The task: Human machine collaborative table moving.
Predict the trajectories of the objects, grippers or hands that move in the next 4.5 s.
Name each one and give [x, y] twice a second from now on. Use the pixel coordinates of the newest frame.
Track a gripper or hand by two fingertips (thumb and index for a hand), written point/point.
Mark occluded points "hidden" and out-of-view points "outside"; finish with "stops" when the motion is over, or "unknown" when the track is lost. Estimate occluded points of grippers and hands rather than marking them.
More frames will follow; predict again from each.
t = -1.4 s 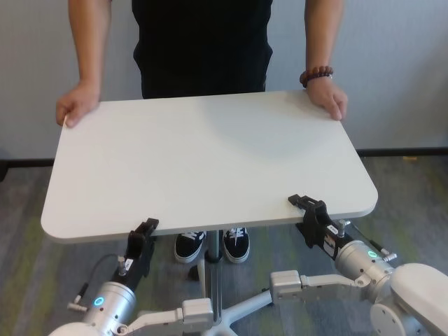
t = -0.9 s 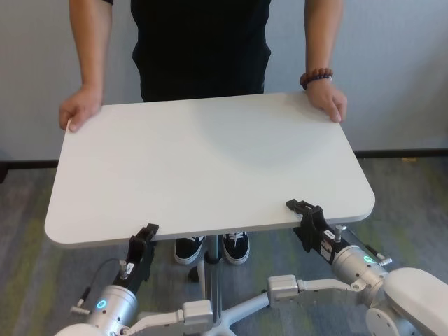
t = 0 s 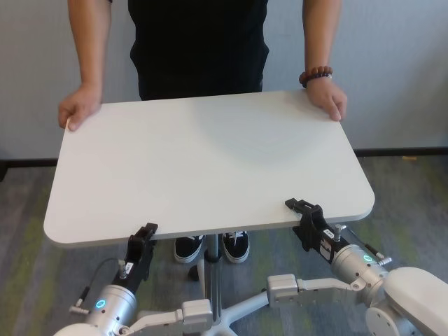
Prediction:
left gripper: [152, 226]/[151, 241] [150, 225]/[150, 245] [147, 223]/[149, 250] [132, 232]/[140, 264] [109, 248]/[127, 284] [84, 257]/[118, 296] [76, 269]/[118, 310] [57, 266]/[104, 308] [56, 270]/[101, 310] [59, 270]/[105, 311]
right gripper: [289, 202]/[291, 220] [290, 198]/[289, 222] [290, 194]/[288, 224] [290, 199]/[283, 234] [289, 211]/[277, 250] [298, 218]/[274, 262] [315, 226]/[280, 274] [320, 228]/[278, 278] stops
hand on the left: [72, 129]/[64, 127] [72, 128]/[64, 126] [73, 127]/[64, 126] [75, 127]/[66, 125] [78, 126]/[70, 126] [80, 129]/[70, 134] [76, 137]/[61, 144] [79, 159]/[59, 161] [76, 176]/[62, 176] [77, 181]/[65, 183]
hand on the right: [336, 119]/[343, 117] [336, 120]/[343, 117] [337, 120]/[344, 118] [338, 121]/[345, 120] [340, 123]/[347, 122] [340, 124]/[346, 125] [334, 123]/[341, 123] [326, 117]/[338, 119] [314, 98]/[332, 104] [310, 92]/[329, 95]

